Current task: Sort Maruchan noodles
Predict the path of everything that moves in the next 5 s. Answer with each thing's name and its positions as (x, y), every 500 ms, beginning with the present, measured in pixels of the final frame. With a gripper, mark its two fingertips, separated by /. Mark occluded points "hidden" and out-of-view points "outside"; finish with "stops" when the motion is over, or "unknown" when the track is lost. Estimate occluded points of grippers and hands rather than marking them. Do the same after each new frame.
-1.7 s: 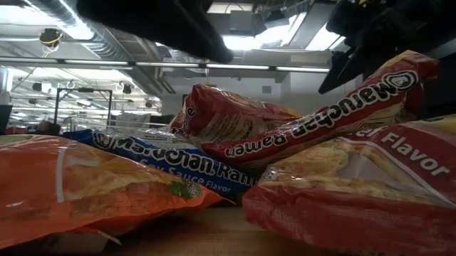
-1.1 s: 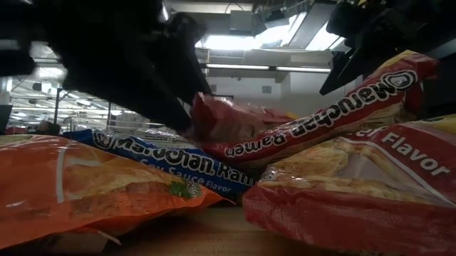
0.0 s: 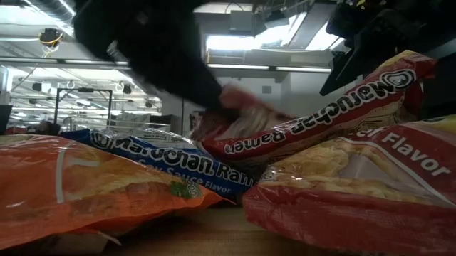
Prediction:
red Maruchan ramen packet: (245, 121) (256, 76) (263, 64) (264, 102) (262, 114) (265, 124) (268, 130) (272, 134) (275, 139) stops
robot's left gripper: (239, 106)/(239, 106) (261, 25)/(261, 25) (259, 38)/(260, 38) (265, 81)/(265, 81) (262, 92)/(262, 92) (265, 107)/(266, 107) (284, 116)/(289, 117) (286, 110)/(295, 109) (276, 85)/(284, 84) (277, 58)/(285, 51) (265, 11)/outside
robot's right gripper: (336, 83)/(321, 94) (333, 89)/(322, 96) (339, 108)/(339, 105) (346, 112)/(352, 104) (346, 113)/(352, 105) (347, 113)/(352, 106) (344, 112)/(347, 109) (311, 85)/(316, 89) (294, 114)/(298, 112) (293, 123)/(297, 119) (305, 66)/(306, 75)

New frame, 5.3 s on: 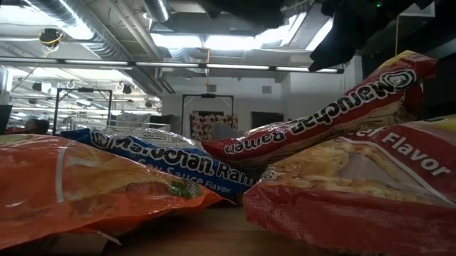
red Maruchan ramen packet: (331, 117) (331, 117) (331, 117) (325, 122) (316, 132) (309, 139) (299, 135) (275, 106) (237, 97) (218, 98) (210, 112)
robot's left gripper: (281, 27)/(281, 10) (292, 71)/(296, 57) (281, 92)/(283, 80) (270, 128)/(273, 123) (270, 168)/(277, 189) (279, 154)/(289, 169) (292, 148)/(293, 149) (251, 71)/(251, 71) (226, 66)/(226, 66) (214, 76)/(214, 76) (206, 88)/(205, 88)
robot's right gripper: (310, 58)/(310, 70) (314, 62)/(312, 73) (316, 64)/(312, 74) (317, 66)/(313, 75) (316, 65)/(313, 75) (316, 65)/(313, 75) (316, 65)/(314, 75) (316, 62)/(315, 73) (313, 65)/(316, 73) stops

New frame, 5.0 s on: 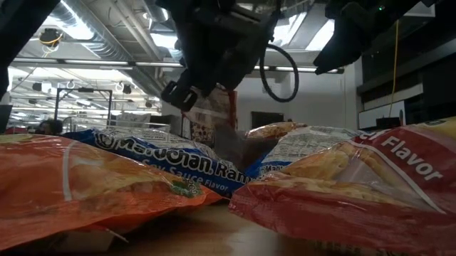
red Maruchan ramen packet: (210, 112) (214, 128) (215, 130) (207, 129) (205, 131) (208, 144) stops
robot's left gripper: (206, 88)/(205, 88) (210, 109)/(208, 112) (218, 103)/(209, 112) (227, 95)/(218, 106) (219, 54)/(228, 58) (202, 80)/(215, 82) (207, 90)/(219, 89) (225, 20)/(232, 7) (193, 86)/(199, 84) (197, 97)/(205, 95) (197, 86)/(205, 82)
robot's right gripper: (313, 65)/(316, 73) (315, 63)/(315, 73) (315, 62)/(315, 73) (317, 61)/(315, 73) (317, 61)/(315, 73) (320, 67)/(318, 78) (323, 72)/(320, 82) (322, 71)/(319, 81) (320, 70)/(318, 80) (271, 58)/(278, 69) (214, 100)/(229, 110)

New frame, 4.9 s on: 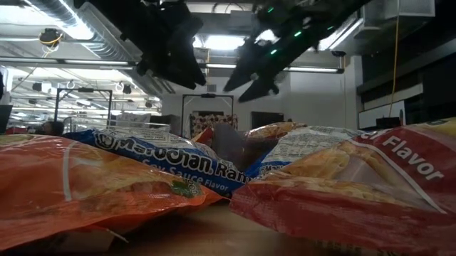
red Maruchan ramen packet: (208, 144) (208, 143) (209, 145) (206, 145) (194, 128) (195, 111) (213, 61) (224, 32) (218, 137) (217, 159) (217, 159)
robot's left gripper: (197, 86)/(205, 83) (195, 83)/(203, 79) (194, 83)/(202, 80) (194, 80)/(202, 76) (178, 42)/(187, 35) (151, 54)/(161, 48) (151, 72)/(165, 58) (174, 38)/(180, 15) (188, 18)/outside (186, 12)/outside (185, 14)/outside
robot's right gripper: (222, 91)/(236, 102) (200, 119)/(217, 129) (199, 133)/(215, 140) (202, 130)/(202, 130) (188, 94)/(188, 94) (185, 78)/(185, 78) (205, 25)/(205, 25) outside outside (258, 76)/(250, 80) (247, 162)/(226, 138)

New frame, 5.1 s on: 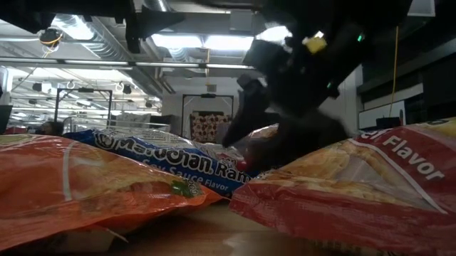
red Maruchan ramen packet: (217, 159) (214, 158) (199, 96) hidden hidden hidden hidden hidden (232, 45) (233, 51) (244, 59)
robot's left gripper: (185, 15)/outside (184, 21)/outside outside outside outside outside outside outside (233, 31)/(238, 26) (218, 54)/(224, 49) (238, 61)/(243, 60)
robot's right gripper: (241, 172)/(222, 145) (221, 167)/(218, 155) (213, 109)/(213, 109) outside outside outside outside outside outside outside outside

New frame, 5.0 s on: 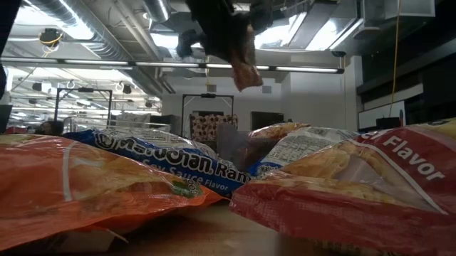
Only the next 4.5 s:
red Maruchan ramen packet: (244, 59) (244, 95) (232, 118) (230, 121) (228, 123) stops
blue Maruchan ramen packet: (310, 154) (310, 154) (310, 154) (310, 154) (310, 154) (310, 154) (310, 154) (305, 155) (294, 158) (271, 159)
robot's left gripper: (238, 61)/(243, 60) (241, 93)/(246, 91) (227, 106)/(232, 105) (226, 122)/(233, 120) (220, 122)/(236, 121) (217, 82)/(237, 80) (216, 36)/(236, 30) (210, 25)/(231, 18) stops
robot's right gripper: outside outside outside outside outside (345, 30)/(340, 43) (344, 103)/(341, 119) (320, 130)/(324, 150) (299, 140)/(306, 158) (266, 155)/(274, 164)

